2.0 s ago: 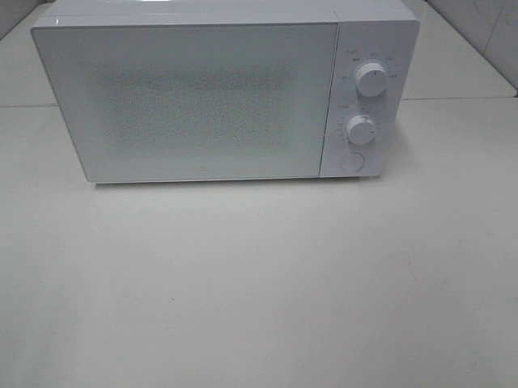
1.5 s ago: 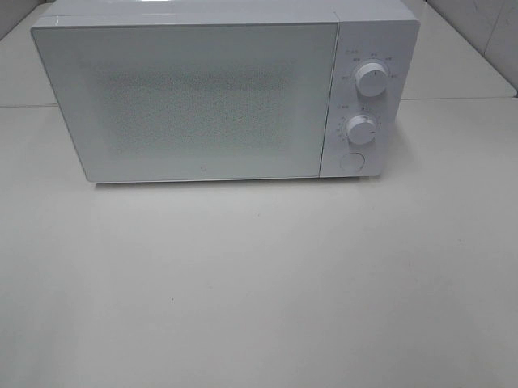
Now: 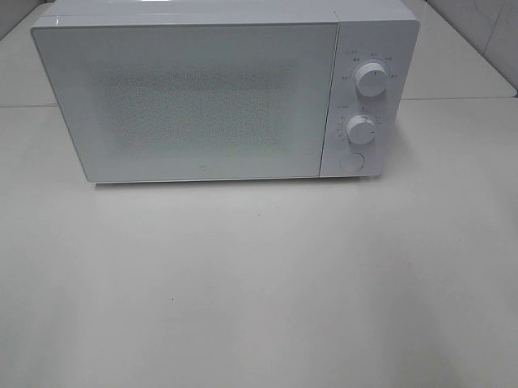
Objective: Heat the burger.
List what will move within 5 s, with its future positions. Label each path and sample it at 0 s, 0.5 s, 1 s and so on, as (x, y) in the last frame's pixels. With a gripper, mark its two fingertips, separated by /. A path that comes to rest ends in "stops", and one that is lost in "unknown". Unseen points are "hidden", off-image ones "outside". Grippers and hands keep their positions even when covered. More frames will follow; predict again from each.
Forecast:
black robot gripper: outside (503, 137)/(504, 141) (454, 153)/(456, 159) (414, 165)/(415, 170) (395, 167)/(397, 171) (365, 169)/(366, 173) (345, 164)/(347, 169) (343, 166)/(344, 171) (342, 162)/(342, 167) (349, 161)/(350, 166) (344, 159)/(345, 164)

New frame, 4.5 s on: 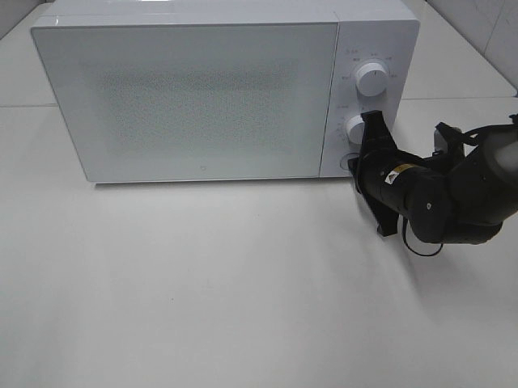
white microwave door: (194, 103) (194, 103) (194, 103) (194, 103) (194, 103) (194, 103) (185, 123) (161, 156) (120, 185) (109, 192) (109, 192)

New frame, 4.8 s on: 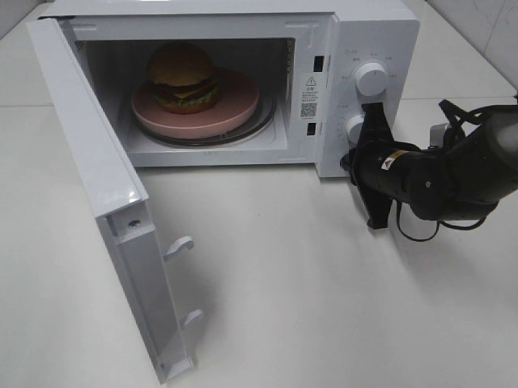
black robot gripper: (342, 159)/(342, 164) (343, 158)/(344, 162) (344, 157)/(345, 162) (347, 159)/(347, 164) (359, 174)/(361, 178) (363, 205)/(365, 214) (372, 245)/(384, 264) (346, 262)/(359, 276) (313, 249)/(318, 259) (264, 209)/(266, 218) (227, 177)/(229, 185)

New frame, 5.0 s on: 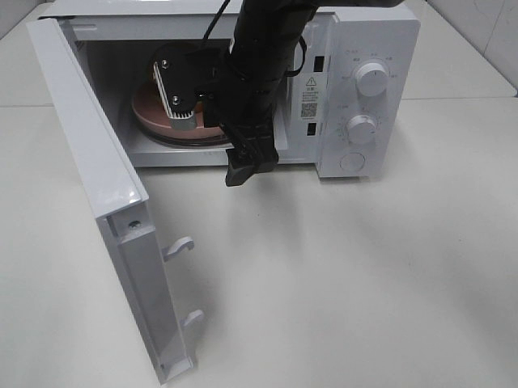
black robot gripper: (227, 177)/(229, 185) (210, 168)/(213, 177) (197, 156)/(199, 167) (193, 153)/(194, 169) (188, 142)/(189, 166) (187, 128)/(185, 158) (189, 115)/(185, 151) (195, 107)/(190, 146) stops

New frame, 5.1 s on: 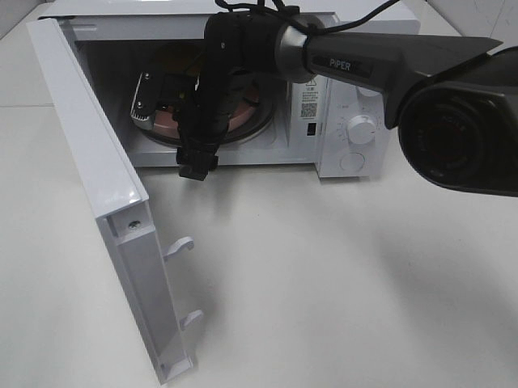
pink plate: (195, 103) (196, 105) (199, 108) (206, 112) (219, 119) (220, 128) (219, 129) (232, 124) (250, 120) (280, 132) (324, 151)
burger: (183, 78) (185, 79) (189, 82) (195, 86) (206, 95) (205, 102) (201, 96) (210, 91) (230, 85) (260, 92) (299, 107)
black robot gripper: (197, 108)/(190, 146) (198, 115)/(194, 142) (202, 124)/(200, 136) (210, 128)/(208, 137) (224, 136)/(223, 145) (232, 145)/(231, 154) (238, 147)/(237, 156) (255, 144)/(254, 154) (277, 142)/(276, 152) (311, 154)/(310, 164) (362, 174)/(361, 185)

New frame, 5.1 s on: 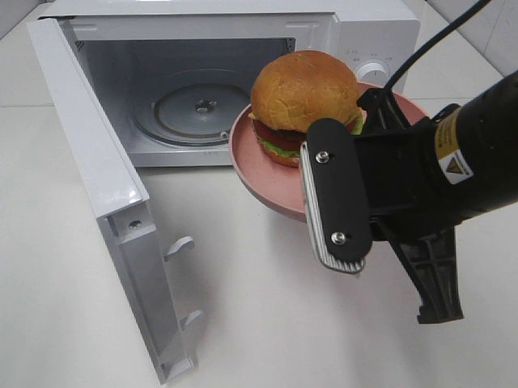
pink plate: (333, 154) (398, 174) (474, 186) hidden hidden hidden hidden hidden hidden hidden hidden
burger: (307, 110) (369, 124) (462, 146) hidden hidden hidden hidden hidden hidden hidden hidden
black robot gripper: (373, 178)/(372, 189) (447, 198)/(445, 210) outside outside outside outside outside outside outside outside outside

